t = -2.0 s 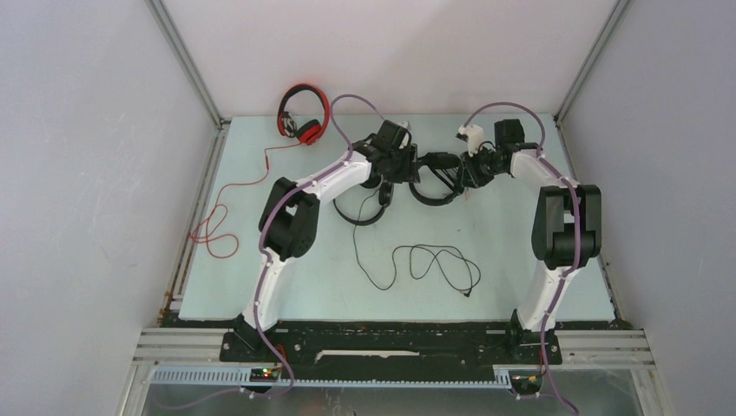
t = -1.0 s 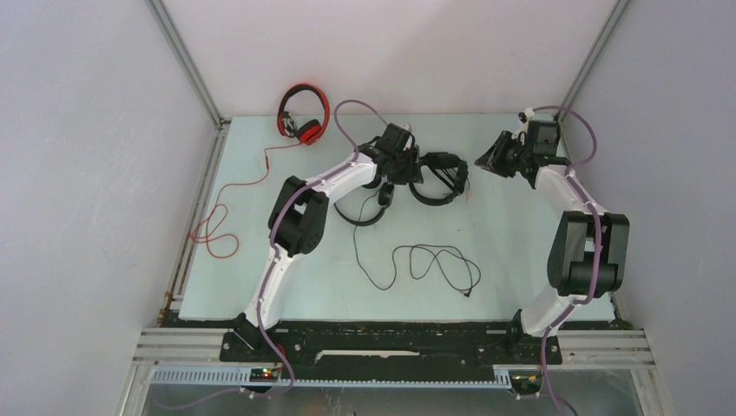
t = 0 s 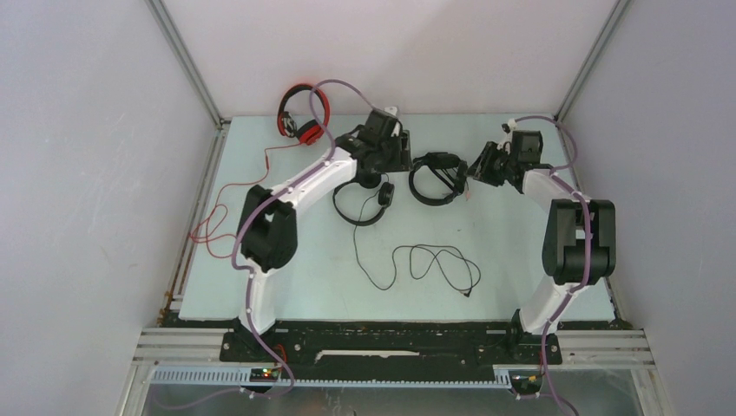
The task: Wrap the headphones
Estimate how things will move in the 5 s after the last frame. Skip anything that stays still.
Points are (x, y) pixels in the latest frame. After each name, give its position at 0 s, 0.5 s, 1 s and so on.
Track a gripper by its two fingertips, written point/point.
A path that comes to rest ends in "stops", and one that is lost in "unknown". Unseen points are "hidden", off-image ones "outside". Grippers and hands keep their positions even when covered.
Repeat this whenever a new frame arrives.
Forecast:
black headset with wrapped cable: (438, 178) (438, 178) (438, 178) (438, 178) (440, 177) (441, 176) (444, 178) (449, 185) stops
robot's left gripper: (393, 169)/(412, 168) (403, 184)/(421, 180) (403, 186)/(419, 181) (408, 187)/(418, 184) (417, 182)/(417, 182) (416, 179)/(416, 179) (420, 179)/(420, 179) (422, 189)/(422, 189) (424, 190)/(424, 190) (417, 189)/(428, 185) (413, 190)/(428, 184)
robot's right gripper: (466, 173)/(473, 176) (446, 172)/(454, 168) (456, 163)/(463, 158) (460, 174)/(464, 172) (468, 181)/(468, 181) (461, 172)/(461, 172) (465, 175)/(465, 175) (470, 178)/(473, 177) (489, 187)/(496, 192) (487, 167)/(494, 173) (480, 170)/(489, 174)

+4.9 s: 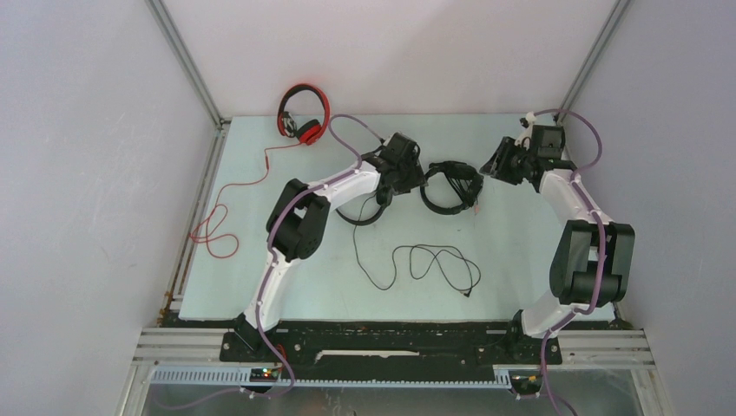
black headset with wrapped cable: (452, 187) (452, 187) (448, 182) (444, 176) (431, 150) (420, 144) (416, 146) (413, 148) (413, 146) (416, 142) (425, 155)
robot's left gripper: (412, 190)/(426, 185) (422, 190)/(436, 185) (424, 199)/(434, 195) (420, 190)/(420, 190) (397, 151)/(397, 151) (384, 148)/(384, 148) (384, 150)/(384, 150) (384, 150)/(384, 150) (386, 150)/(386, 150) (389, 140)/(389, 140) (398, 161)/(398, 161)
robot's right gripper: (482, 170)/(491, 174) (486, 167)/(495, 170) (487, 169)/(496, 171) (481, 168)/(490, 169) (464, 154)/(474, 155) (431, 162)/(444, 161) (425, 152)/(435, 150) (428, 156)/(432, 155) (430, 158)/(430, 158) (430, 143)/(430, 143) (436, 164)/(438, 163)

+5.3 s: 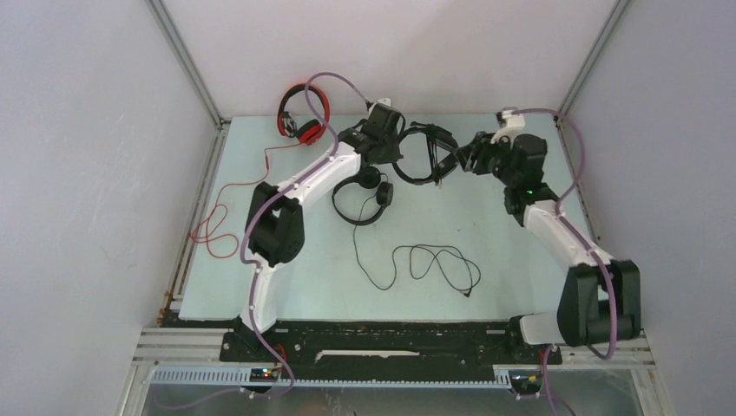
robot's left gripper: (395, 156)/(395, 156) (395, 138)/(395, 138) (401, 144)/(401, 144) (402, 146)/(402, 146) (402, 147)/(402, 147) (403, 146)/(403, 146) (403, 151)/(403, 151) (404, 150)/(404, 150) (404, 149)/(404, 149) (405, 148)/(405, 148) (410, 158)/(410, 158)
robot's right gripper: (454, 150)/(467, 149) (451, 159)/(462, 172) (432, 166)/(443, 182) (433, 169)/(445, 185) (430, 171)/(442, 188) (433, 163)/(442, 179) (436, 169)/(447, 185) (432, 171)/(446, 191) (429, 167)/(440, 186) (431, 167)/(442, 183) (437, 174)/(446, 187)

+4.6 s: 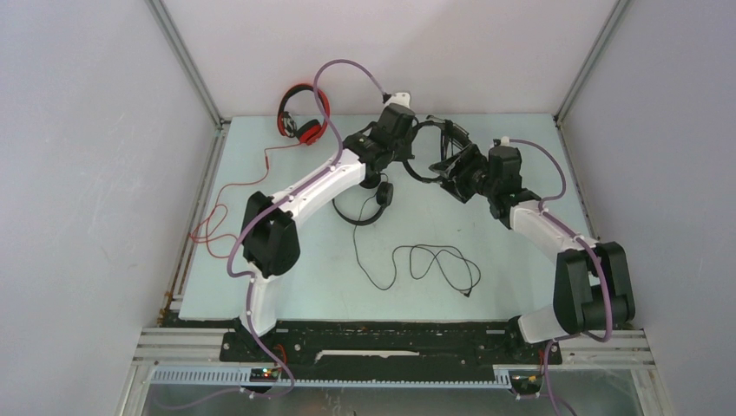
black headset with wrapped cable: (437, 151) (440, 161) (444, 183) (444, 192) (444, 198) (445, 198) (445, 198) (444, 198) (444, 197) (443, 194) (443, 191)
robot's left gripper: (406, 149)/(406, 149) (410, 159)/(410, 159) (415, 187)/(415, 187) (412, 202)/(417, 201) (410, 203)/(429, 202) (402, 181)/(421, 180) (403, 189)/(418, 188) (407, 205)/(421, 204) (411, 210)/(420, 210) stops
robot's right gripper: (432, 167)/(442, 183) (438, 175)/(446, 188) (444, 197)/(453, 209) (448, 204)/(462, 220) (458, 205)/(477, 221) (479, 190)/(488, 195) (485, 198)/(487, 200) (481, 193)/(483, 196) (474, 200)/(475, 201) (471, 204)/(471, 205) (463, 202)/(464, 204)

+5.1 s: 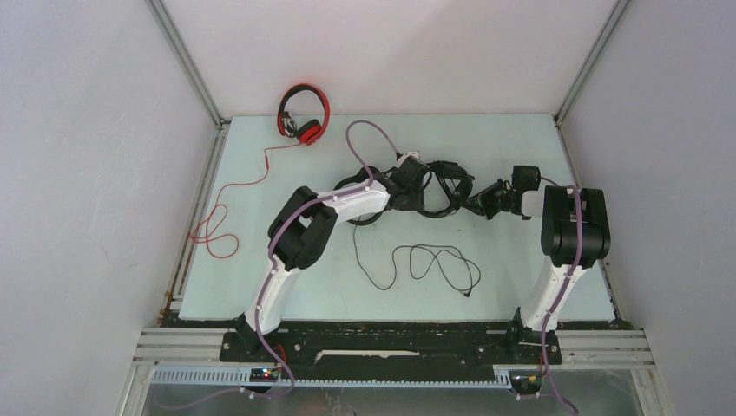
black headphones with long cable: (362, 195) (362, 195) (362, 195) (362, 195) (362, 195) (362, 195) (362, 196) (359, 199) (356, 203) (353, 190) (348, 166)
robot's left gripper: (413, 207)/(422, 207) (415, 205)/(426, 205) (415, 207)/(429, 207) (415, 208)/(433, 208) (416, 202)/(438, 202) (395, 175)/(427, 176) (314, 204)/(336, 195) (326, 211)/(343, 203) (330, 211)/(330, 211) (306, 164)/(306, 164) (293, 148)/(293, 148)
robot's right gripper: (460, 202)/(461, 203) (461, 203)/(462, 205) (473, 205)/(474, 207) (483, 200)/(485, 204) (479, 196)/(482, 200) (466, 180)/(478, 185) (453, 179)/(485, 182) (441, 186)/(467, 184) (435, 186)/(459, 180) (402, 196)/(423, 187) (364, 219)/(382, 197)

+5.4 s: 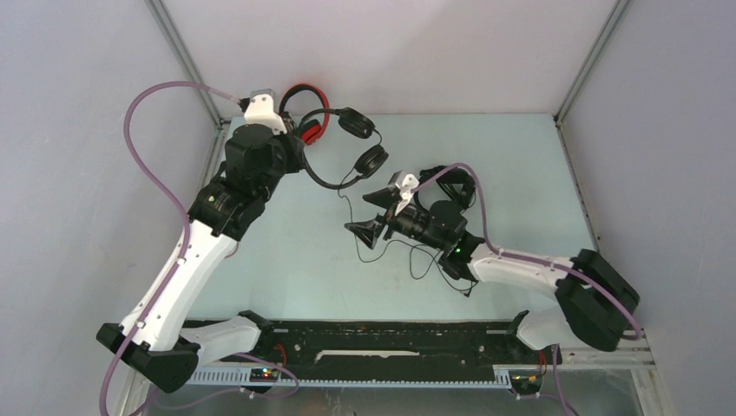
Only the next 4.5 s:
black headphones with long cable: (344, 147) (349, 149) (347, 147) (341, 141) (335, 139) (335, 152) (332, 159) (331, 164) (334, 169) (361, 170)
robot's left gripper: (302, 142)/(302, 142) (310, 144)/(310, 144) (309, 139)/(309, 139) (305, 137)/(305, 137) (284, 130)/(284, 130) (294, 140)/(294, 140) (290, 144)/(290, 144) (282, 140)/(282, 140) (300, 150)/(300, 150) (336, 148)/(336, 148)
robot's right gripper: (345, 223)/(362, 197) (333, 215)/(350, 192) (334, 218)/(348, 199) (341, 215)/(343, 213) (367, 226)/(367, 226) (397, 215)/(397, 215) (446, 190)/(446, 190) (456, 190)/(456, 190) (443, 188)/(443, 188) (423, 185)/(423, 185)

